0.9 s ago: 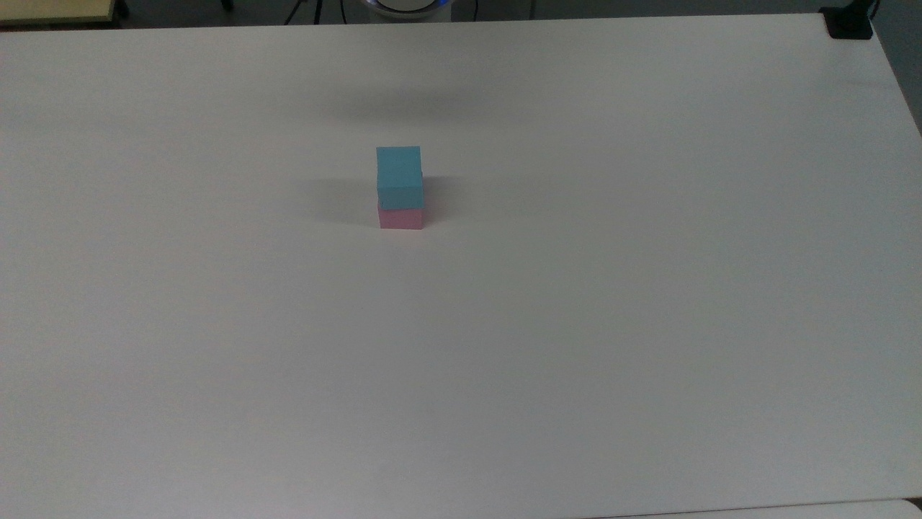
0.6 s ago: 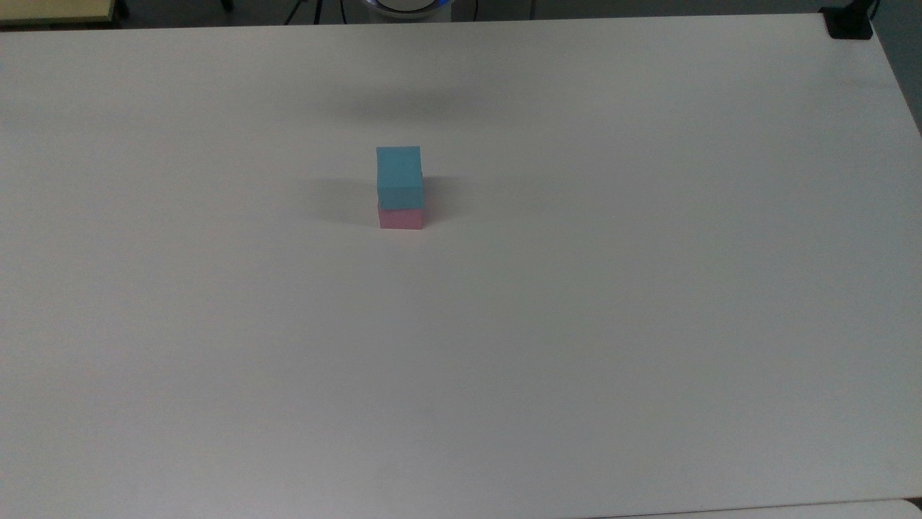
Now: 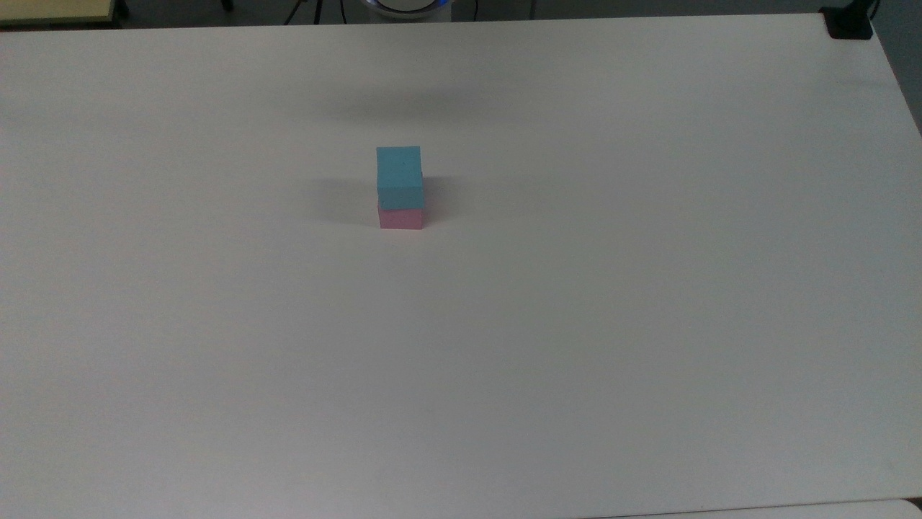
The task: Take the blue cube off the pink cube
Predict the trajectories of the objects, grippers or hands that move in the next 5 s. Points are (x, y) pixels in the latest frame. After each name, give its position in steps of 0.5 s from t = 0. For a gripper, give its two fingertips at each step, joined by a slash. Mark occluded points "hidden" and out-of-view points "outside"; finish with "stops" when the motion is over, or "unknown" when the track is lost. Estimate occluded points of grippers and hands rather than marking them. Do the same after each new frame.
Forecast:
blue cube: (401, 177) (401, 177) (401, 177) (401, 177) (401, 177) (407, 176) (359, 179) (321, 229) (305, 268) stops
gripper: outside (225, 9)/outside (284, 71)/(357, 64) (320, 131)/(388, 126) (357, 162)/(422, 160) (389, 169)/(426, 167) (347, 168)/(383, 165) (302, 221)/(338, 217) (285, 264)/(320, 260) (253, 260)/(319, 253) (206, 132)/(280, 147)

